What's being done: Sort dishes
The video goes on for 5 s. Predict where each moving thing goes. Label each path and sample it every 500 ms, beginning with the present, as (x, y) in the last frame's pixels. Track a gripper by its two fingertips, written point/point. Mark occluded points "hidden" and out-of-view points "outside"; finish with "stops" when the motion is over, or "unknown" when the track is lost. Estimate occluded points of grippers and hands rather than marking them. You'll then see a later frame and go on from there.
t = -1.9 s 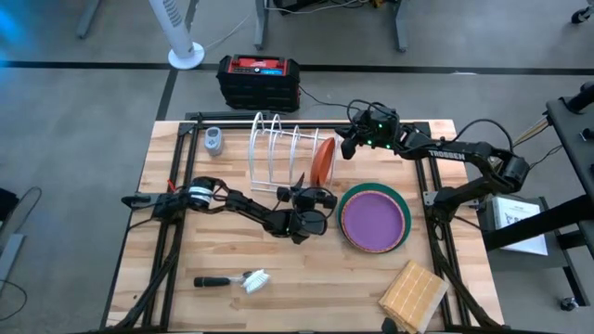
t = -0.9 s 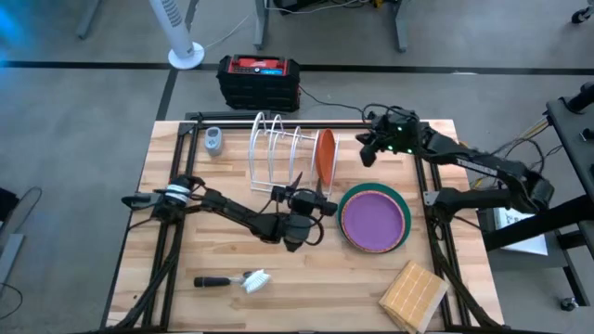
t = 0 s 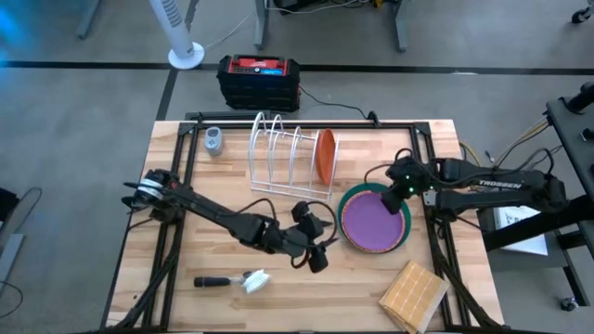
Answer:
purple plate: (372, 221) (372, 221) (372, 221) (372, 220) (368, 217) (367, 215) (359, 214) (352, 214) (347, 211) (342, 205) (325, 185)
robot's left gripper: (332, 224)/(337, 237) (326, 222)/(332, 235) (324, 221)/(330, 233) (323, 217)/(330, 230) (323, 216)/(330, 228) (329, 216)/(335, 229) (326, 210)/(334, 221) (328, 212)/(335, 223) (331, 213)/(334, 219) (328, 209)/(329, 210) (305, 188)/(307, 190)
robot's right gripper: (383, 197)/(383, 197) (390, 200)/(392, 198) (389, 201)/(394, 196) (389, 200)/(389, 199) (384, 193)/(384, 192) (384, 189)/(384, 189) (381, 187)/(381, 187) (372, 190)/(372, 190) (370, 191)/(370, 191) (369, 193)/(370, 190) (374, 191)/(380, 182)

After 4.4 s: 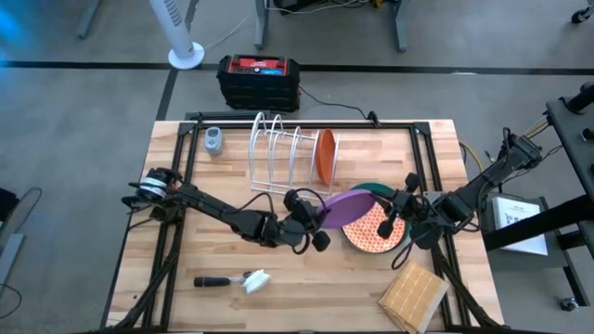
purple plate: (345, 209) (328, 189) (315, 169) (317, 153) (318, 152) (319, 155) (314, 153) (318, 155) (322, 156) (326, 155) (331, 154)
robot's left gripper: (329, 210)/(330, 211) (310, 193)/(312, 194) (299, 168)/(301, 169) (303, 158)/(305, 159) (303, 158)/(306, 159) (302, 159)/(304, 159) (302, 159)/(304, 160) (305, 161)/(307, 162) (311, 162)/(313, 163) (319, 162)/(322, 162) (321, 160)/(323, 161)

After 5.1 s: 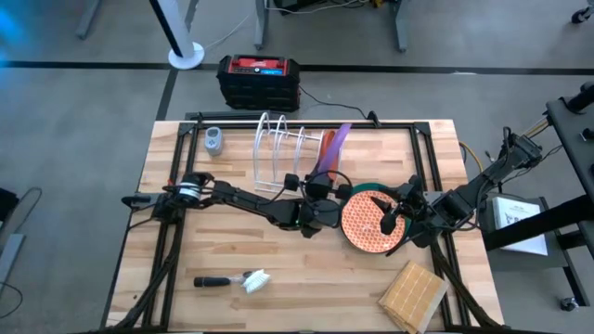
robot's left gripper: (320, 160)/(322, 161) (318, 162)/(320, 163) (318, 163)/(321, 164) (320, 163)/(322, 164) (318, 163)/(326, 165) (317, 160)/(329, 162) (317, 154)/(330, 158) (319, 150)/(332, 154) (321, 159)/(334, 164) (292, 176)/(303, 184) (260, 154)/(270, 165)
robot's right gripper: (372, 197)/(378, 189) (372, 197)/(378, 189) (372, 197)/(378, 189) (372, 197)/(378, 189) (372, 197)/(378, 189) (372, 197)/(378, 189) (372, 197)/(378, 189) (371, 198)/(377, 190) (371, 201)/(377, 193) (377, 198)/(383, 191) (378, 184)/(385, 177)

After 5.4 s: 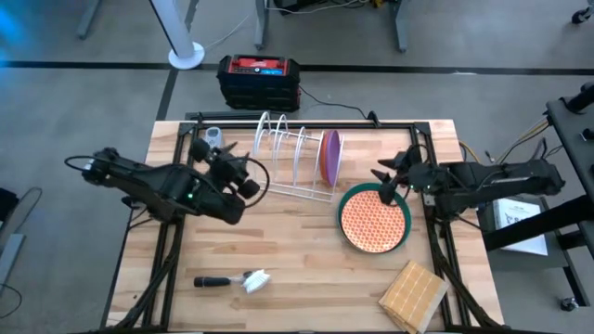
robot's left gripper: (242, 147)/(252, 156) (270, 148)/(278, 157) (252, 112)/(260, 118) (243, 115)/(251, 121) (240, 122)/(249, 128) (244, 126)/(252, 131) (243, 127)/(251, 132) (240, 130)/(248, 135) (237, 136)/(245, 141) (236, 142)/(243, 147) (234, 144)/(242, 150)
robot's right gripper: (371, 168)/(377, 160) (361, 148)/(364, 145) (357, 138)/(357, 138) (346, 134)/(347, 134) (336, 127)/(336, 127) (330, 119)/(330, 119) (351, 133)/(351, 133) (340, 133)/(340, 133) (334, 131)/(334, 131) (332, 135)/(332, 135) (332, 141)/(332, 141)

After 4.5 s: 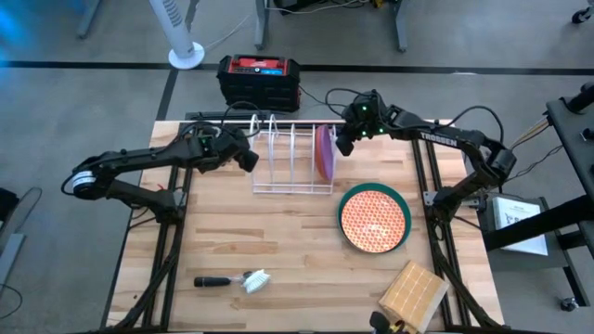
robot's left gripper: (236, 142)/(243, 147) (234, 144)/(242, 150) (223, 127)/(228, 131) (238, 137)/(238, 137) (247, 141)/(247, 141) (249, 148)/(249, 148) (246, 148)/(246, 148) (238, 149)/(238, 149) (272, 177)/(272, 177) (305, 210)/(305, 210) (338, 231)/(338, 231)
robot's right gripper: (332, 135)/(332, 135) (332, 141)/(332, 141) (339, 144)/(339, 144) (341, 145)/(341, 145) (338, 141)/(338, 141) (335, 144)/(335, 144) (331, 152)/(331, 152) (350, 156)/(350, 156) (372, 169)/(372, 169) (387, 192)/(387, 192) (392, 200)/(394, 197)

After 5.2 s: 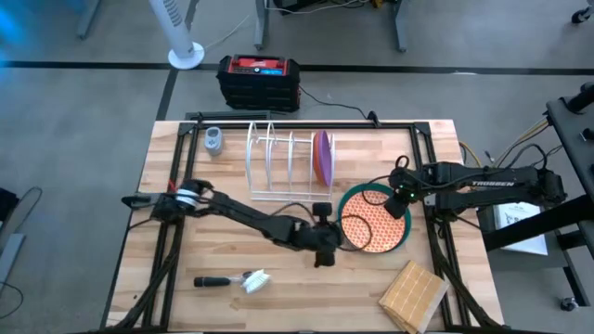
orange and white patterned plate: (373, 222) (369, 224) (365, 227) (361, 229) (361, 225) (362, 220) (362, 216) (360, 215) (358, 213) (355, 211) (351, 207)
green plate: (374, 217) (369, 220) (365, 223) (360, 226) stops
robot's left gripper: (341, 230)/(341, 230) (346, 228)/(346, 228) (344, 224)/(344, 224) (346, 222)/(346, 222) (347, 219)/(347, 219) (353, 215)/(353, 215) (345, 216)/(345, 217) (330, 199)/(335, 212) (335, 203)/(340, 218) (342, 209)/(343, 213) (338, 211)/(338, 212)
robot's right gripper: (391, 202)/(396, 197) (388, 205)/(395, 199) (377, 208)/(382, 203) (372, 208)/(373, 207) (374, 201)/(374, 201) (374, 195)/(374, 195) (373, 190)/(374, 190) (373, 191)/(373, 191) (370, 194)/(370, 194) (364, 200)/(364, 200) (365, 200)/(365, 198)

